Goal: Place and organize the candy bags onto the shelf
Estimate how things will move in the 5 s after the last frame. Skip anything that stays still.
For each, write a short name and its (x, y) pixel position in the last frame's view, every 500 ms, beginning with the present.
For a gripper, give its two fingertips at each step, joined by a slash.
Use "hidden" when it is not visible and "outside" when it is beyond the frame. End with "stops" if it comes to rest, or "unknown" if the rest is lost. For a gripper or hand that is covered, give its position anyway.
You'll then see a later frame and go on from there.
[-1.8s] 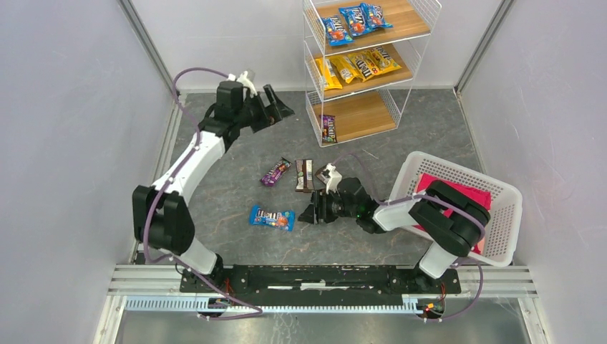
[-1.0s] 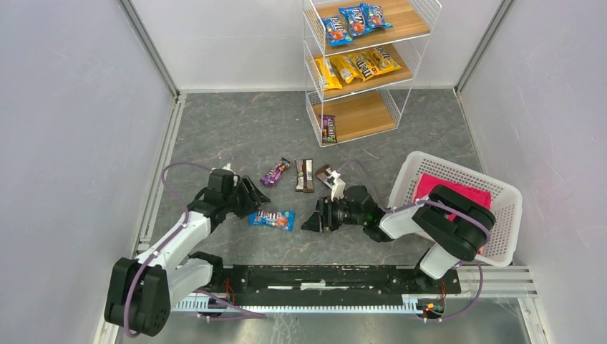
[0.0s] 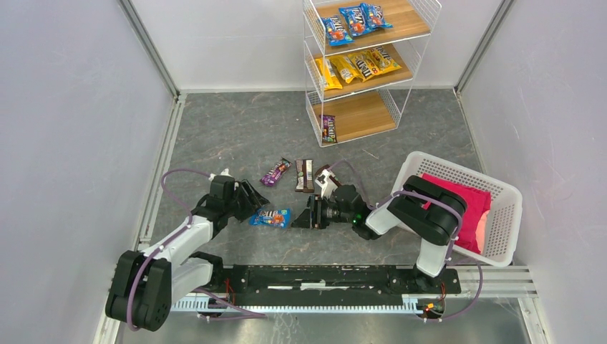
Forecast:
blue candy bag: (270, 218) (270, 218) (276, 215) (314, 183) (394, 95) (408, 40) (402, 14) stops
robot's left gripper: (256, 210)/(268, 202) (256, 210)/(267, 202) (254, 212)/(268, 202) (242, 98)/(262, 87) (237, 112)/(261, 104) stops
robot's right gripper: (291, 226)/(297, 225) (280, 224)/(286, 223) (281, 218)/(281, 218) (311, 195)/(311, 195) (393, 106)/(393, 106) (427, 20)/(427, 20) (396, 21)/(396, 21) (398, 14)/(398, 14) (397, 12)/(402, 17) (403, 19)/(418, 31) (333, 121)/(353, 120)

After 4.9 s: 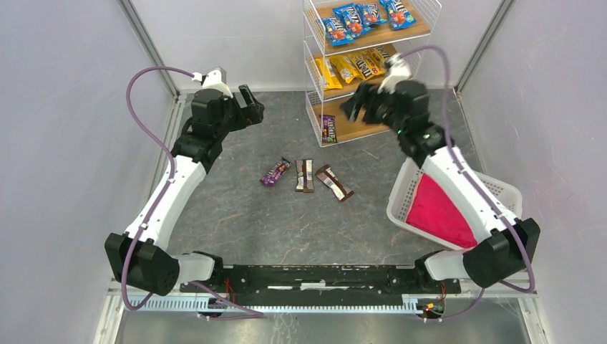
brown candy bag: (334, 183) (334, 183) (333, 183) (331, 182) (337, 179) (350, 148) (346, 123) (341, 124) stops
robot's right gripper: (343, 105)/(362, 105) (326, 192)/(343, 187) (333, 194)/(346, 180) (333, 192)/(339, 185) (342, 189)/(343, 187) (359, 156)/(361, 155) (346, 131)/(348, 131) (338, 128)/(342, 128) (342, 137)/(354, 136) (314, 193)/(333, 184) (297, 181)/(318, 175)

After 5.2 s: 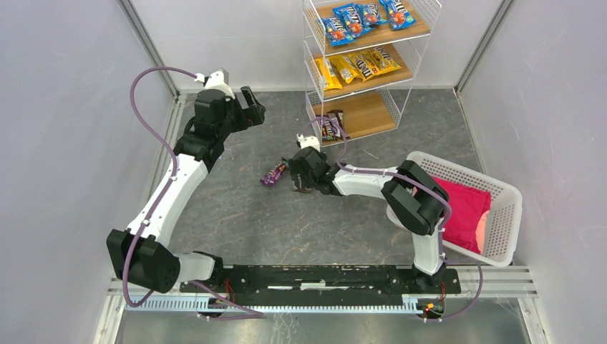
brown candy bag: (303, 176) (303, 176) (314, 181) (343, 177) (359, 145) (360, 126) (355, 124) stops
robot's right gripper: (297, 180)/(316, 175) (299, 179)/(309, 176) (310, 183)/(314, 181) (342, 183)/(345, 181) (359, 150)/(362, 148) (355, 125)/(358, 124) (350, 123)/(353, 121) (348, 120)/(359, 115) (354, 151)/(369, 148) (292, 197)/(309, 191) (264, 188)/(281, 189)

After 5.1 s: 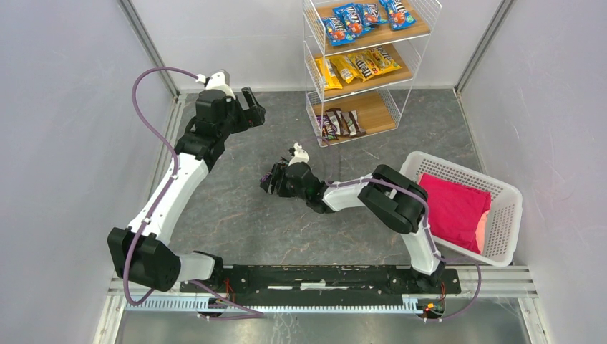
purple candy bag: (275, 172) (276, 173) (282, 204) (293, 203) (296, 202) (296, 202) (328, 176) (360, 139) (372, 117) (368, 111) (367, 115)
robot's right gripper: (263, 184)/(277, 185) (272, 184)/(272, 184) (293, 216)/(293, 216) (319, 204)/(329, 198) (308, 210)/(315, 209) (307, 204)/(307, 204) (330, 175)/(330, 175) (371, 146)/(371, 146) (372, 108)/(372, 108) (371, 114)/(371, 114) (381, 112)/(391, 116)

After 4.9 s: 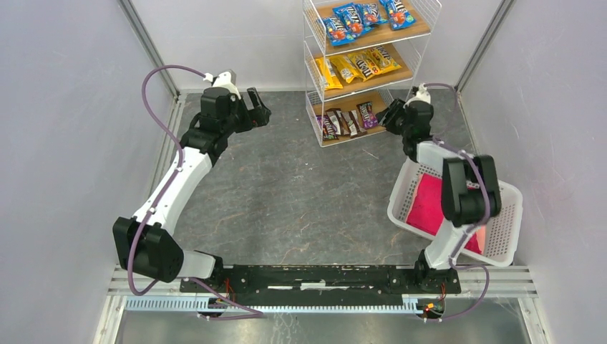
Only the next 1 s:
robot's left gripper: (244, 117)/(269, 111) (233, 98)/(259, 92) (134, 88)/(160, 101)
robot's right gripper: (378, 115)/(386, 119) (374, 137)/(393, 134) (464, 130)/(506, 115)

